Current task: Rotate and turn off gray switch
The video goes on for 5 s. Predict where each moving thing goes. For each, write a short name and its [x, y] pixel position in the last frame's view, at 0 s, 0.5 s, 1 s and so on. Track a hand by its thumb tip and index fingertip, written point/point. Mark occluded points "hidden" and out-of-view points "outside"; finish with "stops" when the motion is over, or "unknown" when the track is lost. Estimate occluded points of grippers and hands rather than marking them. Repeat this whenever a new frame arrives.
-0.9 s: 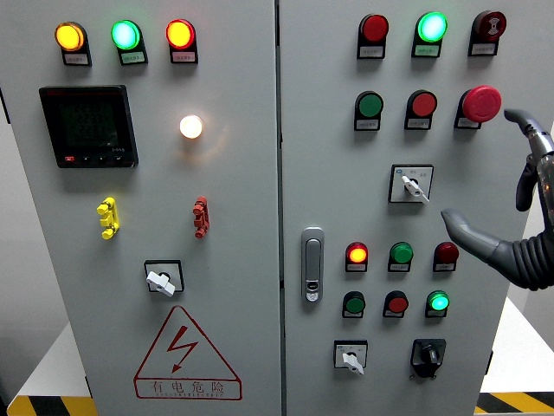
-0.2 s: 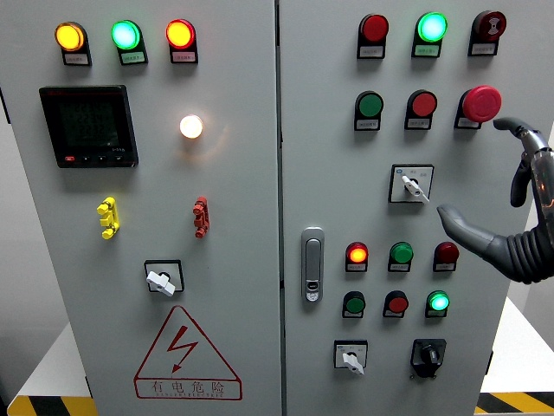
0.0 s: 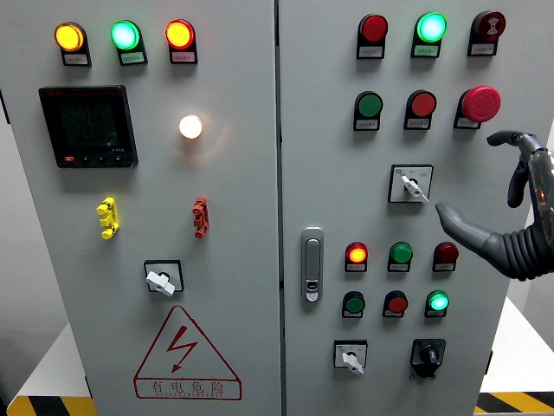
gray robot hand: [439, 206]/[489, 140] [420, 206]/[465, 174] [405, 211]/[448, 192] [395, 210]/[438, 193] [387, 209]/[430, 194] [382, 208]/[426, 196] [385, 204]/[425, 197] [397, 195]/[426, 199] [403, 188]/[427, 200] [404, 185]/[427, 201] [405, 184]/[426, 203]

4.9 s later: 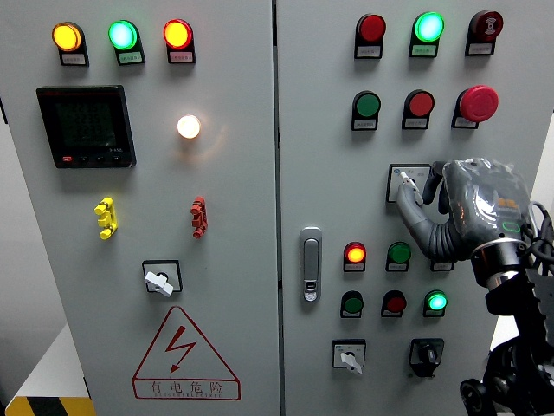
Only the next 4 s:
gray robot hand: [404, 184]/[426, 202] [408, 183]/[424, 205] [409, 182]/[425, 205] [397, 191]/[423, 201] [389, 201]/[426, 199] [387, 209]/[434, 197] [404, 215]/[452, 191] [421, 229]/[476, 164] [429, 238]/[498, 140]

